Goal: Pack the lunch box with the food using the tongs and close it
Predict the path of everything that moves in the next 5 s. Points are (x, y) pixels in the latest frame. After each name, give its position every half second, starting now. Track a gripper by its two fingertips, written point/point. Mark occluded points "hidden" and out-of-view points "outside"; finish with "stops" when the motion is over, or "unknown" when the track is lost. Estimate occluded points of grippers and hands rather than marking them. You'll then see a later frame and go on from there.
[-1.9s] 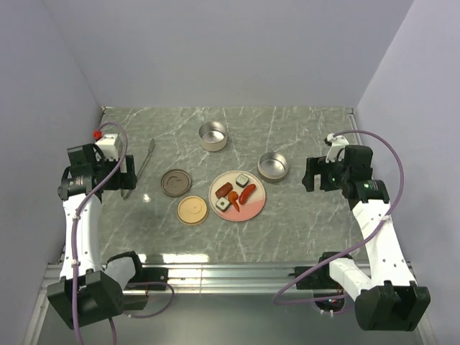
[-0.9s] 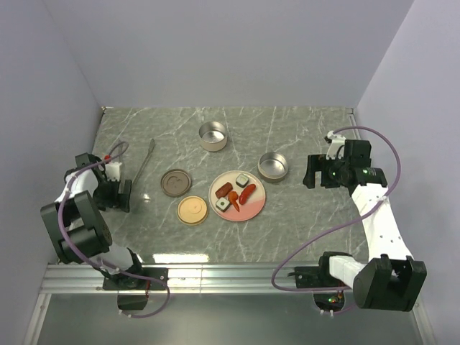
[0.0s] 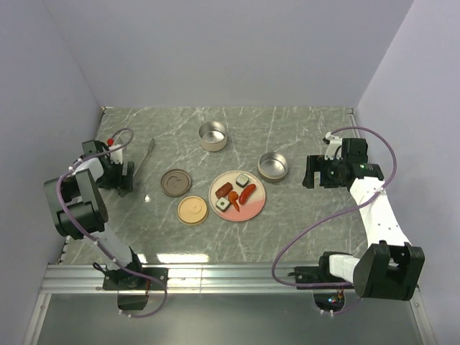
metal tongs: (134, 167) (132, 163) (130, 160) (136, 157) (154, 148) (168, 147) (191, 163) (205, 178) (213, 184) (210, 180) (216, 179)
robot's left gripper: (111, 188)/(132, 189) (116, 172)/(137, 173) (118, 167)/(137, 168) (129, 168)/(141, 168) (149, 147)/(159, 149) (161, 151)/(169, 152) (187, 165)/(191, 168) (199, 183)/(203, 189) (205, 185)/(210, 193) (203, 179)/(209, 187) (209, 176)/(216, 185)
robot's right gripper: (304, 183)/(326, 182) (305, 183)/(327, 183) (305, 183)/(327, 183) (304, 183)/(327, 182) (306, 169)/(329, 165) (309, 160)/(332, 153) (289, 171)/(306, 149) (271, 170)/(285, 144) (279, 169)/(296, 146) (280, 168)/(298, 146) (282, 167)/(301, 146)

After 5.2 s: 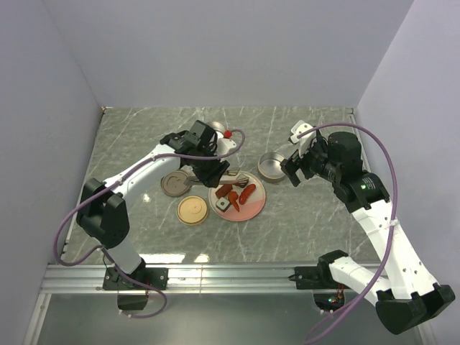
metal tongs: (218, 179) (221, 180) (221, 174) (230, 163) (243, 162) (246, 165) (245, 165) (244, 162) (222, 178) (197, 199) (185, 210)
sushi roll with pale center: (242, 180) (242, 180) (243, 173) (255, 161) (268, 162) (270, 165) (268, 168) stops
robot's left gripper: (211, 177)/(217, 186) (212, 179)/(219, 188) (213, 176)/(219, 183) (225, 158)/(230, 165) (239, 164)/(244, 170) (241, 164)/(246, 170) (239, 164)/(245, 172) (238, 163)/(246, 172) (216, 164)/(223, 174) (184, 203)/(192, 213) (179, 208)/(186, 219)
robot's right gripper: (282, 167)/(301, 146) (284, 167)/(303, 146) (286, 165)/(307, 146) (293, 161)/(315, 147) (295, 160)/(317, 147) (294, 161)/(317, 147) (293, 160)/(315, 147) (293, 158)/(315, 145) (293, 157)/(315, 144) (294, 159)/(316, 146) (295, 161)/(317, 147)

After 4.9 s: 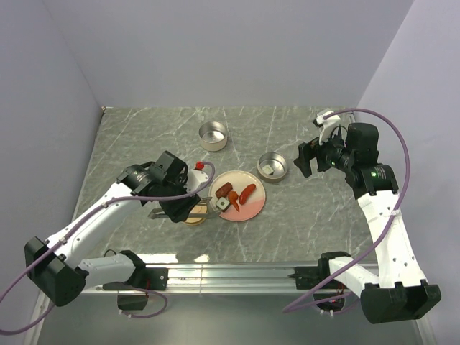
metal tongs: (184, 211) (190, 208) (194, 206) (199, 205) (202, 202) (221, 178) (239, 161) (245, 160) (249, 162) (253, 162) (254, 162)
sushi roll with green center: (223, 205) (223, 205) (223, 204) (225, 205) (228, 202) (249, 175) (266, 159) (271, 158) (273, 161) (277, 161) (277, 160)
robot's left gripper: (179, 208)/(186, 219) (184, 206)/(191, 216) (189, 205)/(196, 215) (193, 205)/(200, 214) (194, 204)/(200, 212) (205, 182)/(210, 189) (234, 163)/(240, 169) (240, 160)/(244, 166) (243, 162)/(248, 168) (249, 161)/(253, 167) (249, 161)/(254, 168)
robot's right gripper: (295, 160)/(317, 147) (297, 162)/(319, 148) (298, 162)/(321, 148) (298, 162)/(321, 148) (298, 162)/(321, 148) (298, 162)/(320, 148) (299, 163)/(322, 149) (303, 161)/(326, 148) stops

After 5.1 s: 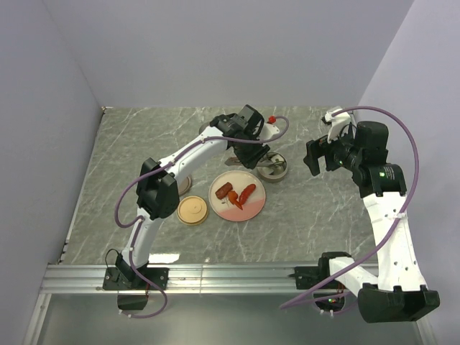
metal tongs: (254, 162) (250, 160) (234, 168) (215, 193) (220, 194) (224, 195) (226, 193) (222, 180) (205, 149) (191, 125) (193, 129)
red sausage: (247, 193) (247, 193) (247, 193) (247, 193) (247, 193) (247, 193) (248, 193) (244, 181) (227, 146) (212, 121) (210, 127)
robot's left gripper: (249, 160)/(254, 168) (248, 158)/(254, 167) (224, 160)/(231, 170) (206, 192)/(214, 202) (213, 193)/(221, 203) (216, 192)/(223, 201) (220, 192)/(225, 199) (219, 184)/(224, 190) (198, 141)/(204, 145) (188, 129)/(193, 133) (189, 131)/(194, 136)

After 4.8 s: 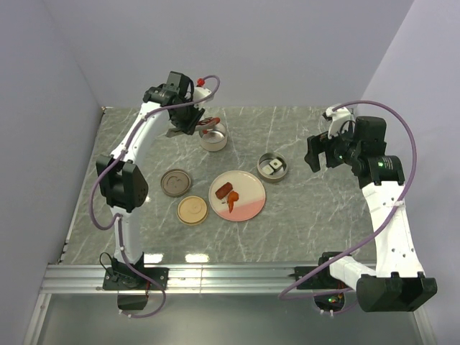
metal tongs: (192, 127) (195, 132) (195, 132) (194, 131) (192, 129) (192, 141) (200, 189) (197, 188) (199, 191) (201, 183) (203, 155)
brown meat piece: (224, 190) (224, 190) (224, 190) (224, 190) (224, 190) (224, 190) (224, 190) (224, 190) (224, 190) (225, 181) (227, 152)
robot's left gripper: (188, 129)/(193, 133) (189, 133)/(194, 137) (188, 133)/(193, 137) (188, 133)/(195, 138) (186, 129)/(195, 136) (183, 136)/(192, 144) (192, 188)/(199, 198) (192, 186)/(199, 195) (194, 190)/(200, 199) (195, 188)/(201, 195) (196, 151)/(202, 156)

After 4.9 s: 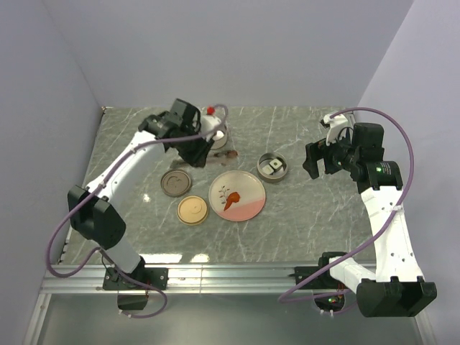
metal tongs: (204, 160) (195, 128) (198, 134) (201, 133) (200, 150) (208, 199) (208, 192) (209, 194) (210, 194) (209, 187) (203, 162)
brown meat piece: (229, 157) (216, 122) (216, 130) (216, 134) stops
orange chicken wing: (231, 200) (231, 200) (231, 200) (231, 200) (231, 200) (231, 200) (232, 200) (233, 200) (233, 200) (231, 190) (226, 162)
robot's left gripper: (199, 161)/(204, 166) (192, 131)/(198, 134) (194, 138)/(200, 140) (194, 137)/(203, 141) (189, 139)/(199, 144) (200, 196)/(207, 207) (201, 187)/(208, 199) (204, 191)/(208, 200) (204, 193)/(208, 200) (205, 188)/(209, 195) (206, 181)/(209, 185)

